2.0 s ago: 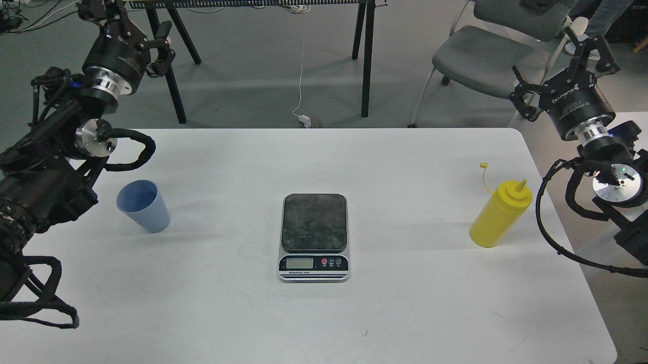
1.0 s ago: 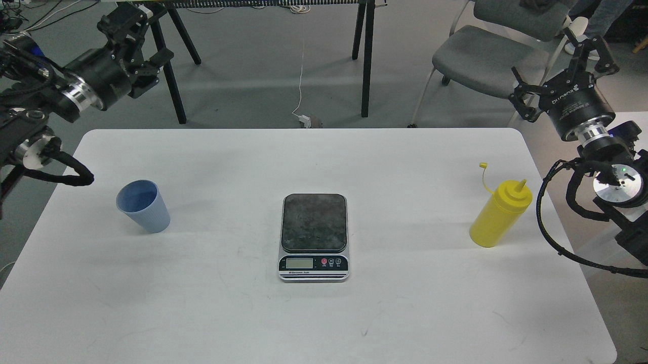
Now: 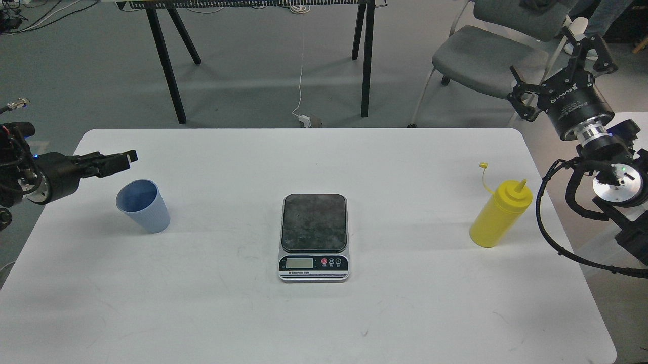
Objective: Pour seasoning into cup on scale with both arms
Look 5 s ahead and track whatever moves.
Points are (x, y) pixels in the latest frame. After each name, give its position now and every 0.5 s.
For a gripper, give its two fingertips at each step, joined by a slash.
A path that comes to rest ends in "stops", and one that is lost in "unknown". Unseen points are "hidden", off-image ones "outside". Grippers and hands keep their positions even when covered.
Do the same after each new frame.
blue plastic cup: (144, 206) (144, 206) (146, 205) (137, 208) (133, 196) (169, 172) (268, 178) (304, 191) (309, 206) (312, 206) (317, 202)
robot's left gripper: (137, 158)/(104, 158) (134, 187)/(100, 187) (137, 193)/(106, 194) (119, 207)/(116, 207) (118, 194)/(117, 194) (153, 166)/(153, 166) (269, 166)/(269, 166) (309, 187)/(309, 186) (308, 195)/(307, 193) (317, 201)/(311, 189) (324, 201)/(316, 186)
robot's right gripper: (567, 28)/(518, 64) (570, 27)/(520, 63) (570, 27)/(521, 63) (570, 29)/(520, 64) (568, 30)/(520, 66) (569, 30)/(520, 66) (574, 33)/(525, 68) (579, 34)/(529, 70) (577, 37)/(528, 72) stops

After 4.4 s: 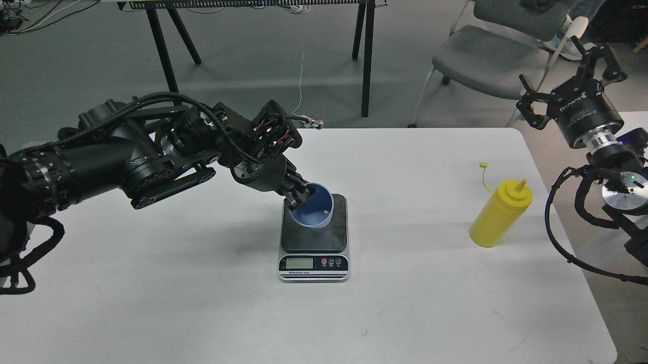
blue plastic cup: (312, 206) (316, 202) (321, 198) stops
yellow squeeze bottle: (501, 213) (501, 213) (501, 213) (501, 213) (501, 213) (501, 213) (501, 213) (501, 213) (505, 208) (506, 206) (506, 201)
robot's left gripper: (314, 200)/(309, 189) (324, 201)/(316, 187) (325, 189)/(315, 176) (323, 38)/(301, 43) outside outside/(163, 8) outside/(151, 12) outside/(130, 8) stops
robot's right gripper: (576, 38)/(527, 73) (575, 40)/(527, 75) (575, 43)/(527, 77) (604, 54)/(552, 87) outside/(620, 165) (609, 224)/(559, 242) (550, 213)/(504, 230) (539, 200)/(493, 216) (542, 194)/(497, 209) (538, 197)/(493, 212) (528, 192)/(494, 203)

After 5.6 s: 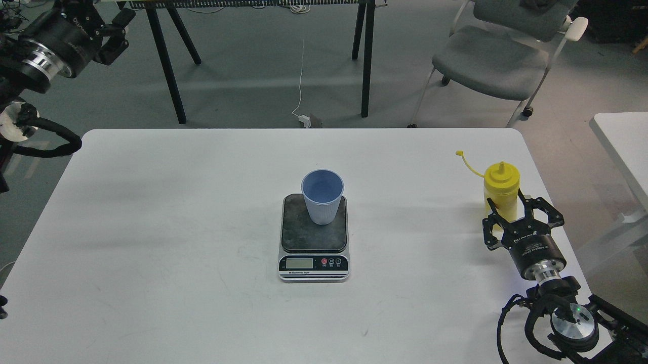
yellow squeeze bottle: (501, 194) (491, 117) (414, 54) (374, 50) (337, 72) (323, 94) (325, 100) (412, 72) (496, 71) (518, 139) (506, 181)
robot's left gripper: outside/(130, 10) outside/(132, 8) outside/(134, 4) outside/(148, 9) outside/(151, 9) outside/(151, 10) outside/(151, 11) outside/(153, 12) outside/(160, 14) outside/(161, 21) outside/(161, 23)
robot's right gripper: (517, 189)/(494, 198) (508, 112)/(489, 129) (406, 50)/(413, 66) (359, 62)/(375, 63) (321, 81)/(338, 76) (318, 110)/(334, 103) (321, 114)/(336, 107) (417, 18)/(410, 45) (525, 70)/(499, 87) (546, 146)/(519, 153) (520, 184)/(495, 187)

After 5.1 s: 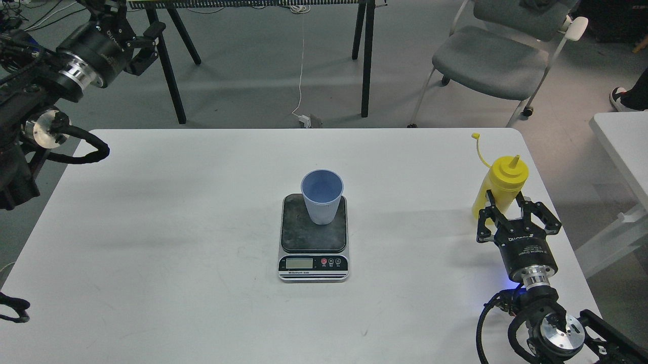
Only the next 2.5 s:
yellow squeeze bottle: (500, 189) (494, 203) stops
robot's right gripper: (517, 188)/(492, 191) (519, 198)/(480, 203) (521, 205)/(475, 212) (546, 227)/(498, 236) outside outside/(579, 22)

